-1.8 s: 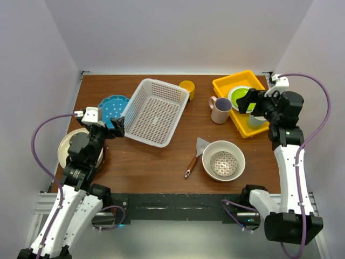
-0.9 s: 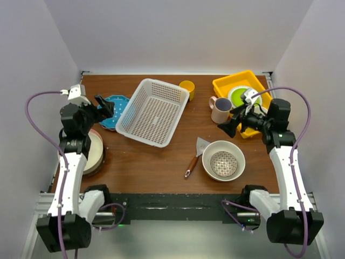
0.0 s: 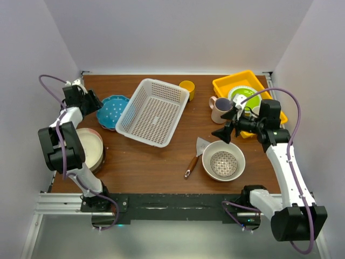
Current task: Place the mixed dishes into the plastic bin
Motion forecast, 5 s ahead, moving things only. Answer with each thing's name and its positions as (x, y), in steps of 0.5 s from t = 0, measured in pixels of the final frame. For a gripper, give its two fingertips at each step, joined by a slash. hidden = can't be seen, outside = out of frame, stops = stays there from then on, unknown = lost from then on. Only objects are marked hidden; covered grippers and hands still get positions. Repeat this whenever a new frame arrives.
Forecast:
blue polka-dot plate: (115, 112) (115, 112) (115, 112) (113, 110) (109, 108) (108, 105) (107, 105) (107, 105) (107, 105) (110, 107) (112, 108)
robot's left gripper: (94, 108)/(102, 104) (96, 112)/(102, 110) (99, 109)/(100, 109) (94, 107)/(95, 107) (89, 108)/(90, 107) (89, 108)/(90, 107) (88, 108)/(88, 107) (88, 108)/(89, 107) (88, 108)/(89, 107) (89, 106)/(89, 105) (88, 104)/(89, 104)
robot's right gripper: (212, 132)/(220, 117) (211, 132)/(220, 117) (211, 132)/(220, 117) (211, 132)/(220, 118) (211, 132)/(220, 117) (211, 132)/(220, 117) (211, 133)/(219, 118) (177, 137)/(180, 119) (113, 139)/(115, 119) (101, 127)/(107, 111) (100, 127)/(107, 112)

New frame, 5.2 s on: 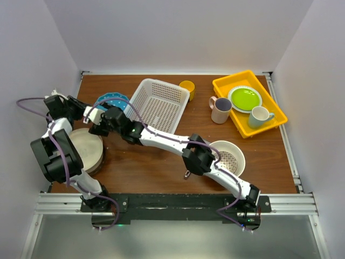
blue polka-dot plate: (112, 108) (112, 109) (113, 109) (111, 107) (105, 98) (111, 92) (131, 95) (141, 101) (148, 103) (152, 105) (156, 108)
robot's left gripper: (87, 109)/(90, 105) (90, 112)/(97, 106) (98, 110)/(99, 109) (93, 109)/(93, 109) (86, 103)/(87, 102) (93, 97)/(93, 96) (115, 102)/(115, 101) (126, 109)/(126, 109) (130, 111)/(130, 110) (113, 105)/(128, 100) (93, 116)/(113, 112)
robot's right gripper: (98, 125)/(105, 107) (98, 119)/(103, 100) (104, 128)/(108, 110) (105, 130)/(109, 112) (107, 126)/(113, 110) (131, 97)/(144, 91) (153, 108)/(166, 104) (153, 106)/(166, 107) (163, 105)/(164, 106) (167, 108)/(169, 108) (167, 105)/(170, 106)

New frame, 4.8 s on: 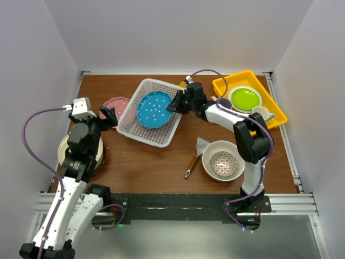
blue polka-dot plate: (156, 109) (156, 104) (157, 103) (156, 113) (155, 116) (154, 117) (154, 116) (155, 115) (155, 112) stops
robot's left gripper: (94, 111)/(113, 107) (94, 118)/(113, 114) (93, 118)/(113, 114) (93, 118)/(113, 114) (94, 118)/(114, 114) (97, 119)/(116, 116) (93, 119)/(113, 115) (92, 119)/(112, 115) (93, 119)/(113, 115) (100, 119)/(119, 116) (98, 118)/(116, 114)
robot's right gripper: (168, 108)/(170, 109) (167, 102)/(169, 102) (166, 97)/(172, 99) (164, 96)/(173, 96) (160, 95)/(171, 91) (139, 124)/(139, 123) (149, 140)/(149, 139) (151, 137)/(153, 129) (147, 129)/(150, 116) (153, 128)/(156, 110) (181, 113)/(188, 96)

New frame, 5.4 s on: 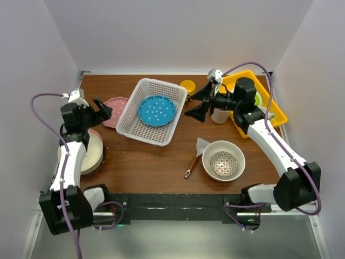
pink polka-dot plate: (116, 112) (116, 112) (116, 112) (116, 112) (115, 111) (105, 102) (103, 92) (111, 94) (122, 102) (131, 110) (140, 117)
robot's left gripper: (95, 115)/(111, 109) (92, 111)/(106, 104) (96, 117)/(106, 112) (99, 114)/(103, 112) (101, 113)/(101, 113) (89, 106)/(89, 106) (86, 99)/(86, 99) (95, 99)/(95, 99) (105, 107)/(105, 107) (114, 118)/(114, 118) (122, 121)/(122, 121)
robot's right gripper: (185, 112)/(190, 97) (185, 115)/(188, 100) (185, 117)/(187, 101) (185, 117)/(187, 101) (185, 117)/(187, 102) (185, 117)/(187, 102) (184, 117)/(187, 102) (184, 116)/(188, 101) (180, 113)/(186, 101) (168, 117)/(177, 107) (168, 109)/(181, 106)

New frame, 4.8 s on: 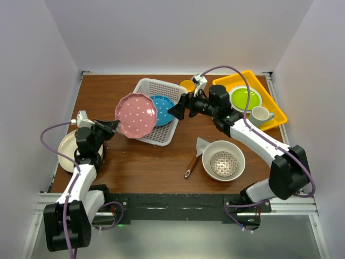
pink polka-dot plate: (136, 115) (145, 119) (148, 119) (150, 119) (150, 115) (149, 111) (149, 109) (151, 108) stops
robot's left gripper: (118, 121)/(118, 121) (128, 122)/(128, 122) (130, 124)/(130, 124) (126, 122)/(133, 118) (102, 109)/(120, 106) (91, 113)/(112, 111) (92, 115)/(113, 112) (92, 115)/(113, 112) (93, 115)/(114, 112) (96, 115)/(116, 113) (118, 121)/(130, 121)
robot's right gripper: (168, 111)/(180, 105) (161, 115)/(174, 111) (163, 119)/(166, 118) (163, 115)/(165, 114) (166, 109)/(168, 108) (162, 106)/(164, 106) (162, 104)/(164, 104) (164, 102)/(166, 102) (166, 98)/(170, 98) (166, 95)/(171, 94) (159, 103)/(161, 101)

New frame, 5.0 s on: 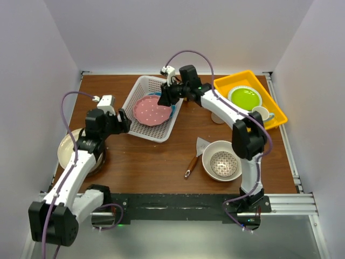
robot's left gripper: (117, 121)/(130, 121) (130, 117)/(130, 117) (133, 123)/(133, 123) (135, 123)/(140, 123) (137, 117)/(144, 117) (118, 100)/(136, 101) (102, 112)/(122, 113) (97, 121)/(117, 123) (94, 128)/(113, 130) (89, 128)/(108, 130) (83, 128)/(100, 125)
robot's right gripper: (158, 103)/(161, 101) (169, 103)/(170, 100) (172, 104)/(173, 101) (175, 102)/(176, 99) (177, 100)/(178, 97) (177, 101)/(179, 96) (178, 106)/(180, 94) (180, 115)/(181, 96) (182, 125)/(180, 107) stops

